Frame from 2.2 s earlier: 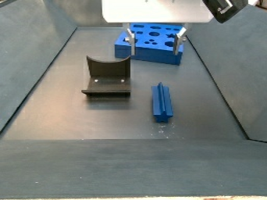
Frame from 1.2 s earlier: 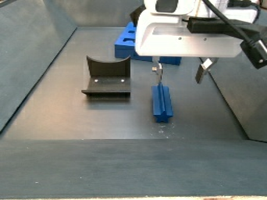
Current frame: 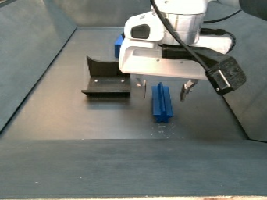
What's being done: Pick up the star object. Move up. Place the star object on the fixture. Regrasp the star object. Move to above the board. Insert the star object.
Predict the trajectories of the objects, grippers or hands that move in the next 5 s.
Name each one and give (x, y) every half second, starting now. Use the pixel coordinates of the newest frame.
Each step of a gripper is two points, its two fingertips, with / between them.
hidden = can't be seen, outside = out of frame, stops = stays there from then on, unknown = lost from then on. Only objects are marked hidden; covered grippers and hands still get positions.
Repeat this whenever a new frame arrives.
blue star-shaped peg: (162, 103) (159, 102) (157, 100) (156, 100) (157, 100) (157, 100) (159, 88) (160, 75) (162, 58) (157, 33) (140, 9)
gripper: (145, 96)/(179, 99) (140, 101)/(173, 104) (148, 102)/(163, 104) (148, 100)/(162, 101) (148, 99)/(162, 101) (149, 101)/(164, 102) (149, 92)/(164, 93) (150, 77)/(167, 79) (152, 59)/(170, 61) (151, 34)/(170, 36) (128, 3)/(145, 5)

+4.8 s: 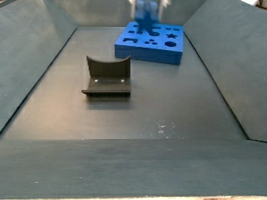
blue star-shaped peg: (146, 15) (129, 1) (126, 4) (117, 20) (108, 24) (108, 46) (108, 69) (107, 71) stops
gripper: (136, 15)/(154, 17) outside (116, 6)/(132, 7) (107, 23)/(124, 23) (98, 26)/(116, 25) (101, 49)/(116, 49) (100, 70)/(114, 70) (94, 73)/(120, 73) (87, 58)/(120, 58) (83, 36)/(119, 37) (83, 14)/(120, 13)

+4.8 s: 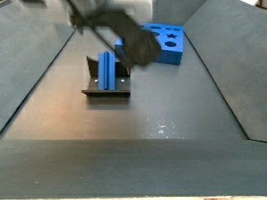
blue star-shaped peg: (107, 71) (107, 71) (107, 71) (107, 71) (107, 71) (107, 71) (107, 71) (107, 71) (107, 71) (106, 68) (104, 61)
gripper: (82, 27)/(119, 27) (86, 6)/(121, 5) (87, 8)/(122, 5) (87, 9)/(122, 6) (87, 8)/(124, 5) (87, 6)/(125, 4) (86, 5)/(124, 3) (92, 33)/(126, 30) (94, 54)/(126, 52) (95, 67)/(125, 65) (100, 67)/(119, 66)

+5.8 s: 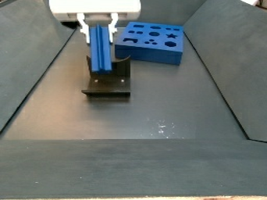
blue star-shaped peg: (101, 49) (93, 27) (85, 7) hidden hidden hidden hidden hidden hidden hidden hidden
gripper: (93, 44)/(109, 44) (84, 19)/(102, 20) outside outside outside outside outside outside outside outside outside

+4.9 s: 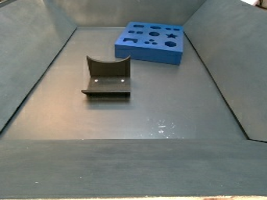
blue star-shaped peg: hidden hidden hidden (173, 11) (174, 14) (175, 16) (175, 17) (176, 19) (175, 19) (174, 19) (175, 21)
gripper: outside outside outside (167, 5)/(178, 6) (165, 9)/(176, 9) (169, 10)/(179, 11) (169, 12)/(179, 12) (171, 15)/(181, 15) (172, 15)/(181, 15) (168, 13)/(178, 13) (170, 16)/(179, 15)

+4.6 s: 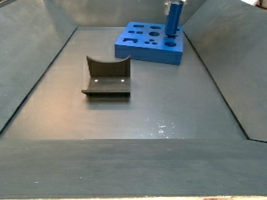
blue star-shaped peg: (174, 18) (176, 21) (174, 22) (176, 23) (177, 26) (177, 31) (176, 35) (173, 36) (169, 36) (167, 36) (165, 36)
blue board with shaped holes: (150, 43) (150, 43) (150, 43) (151, 43) (152, 43) (152, 43) (152, 43) (149, 43) (147, 43) (144, 43) (142, 43)
gripper: (168, 13)/(177, 13) (170, 16)/(179, 15) (170, 17)/(178, 16) (171, 18)/(179, 17) (173, 20)/(182, 19) (171, 28)/(179, 27) (171, 32)/(180, 30) (167, 33)/(175, 31) (164, 33)/(172, 31) (162, 32)/(170, 31) (159, 32)/(168, 31)

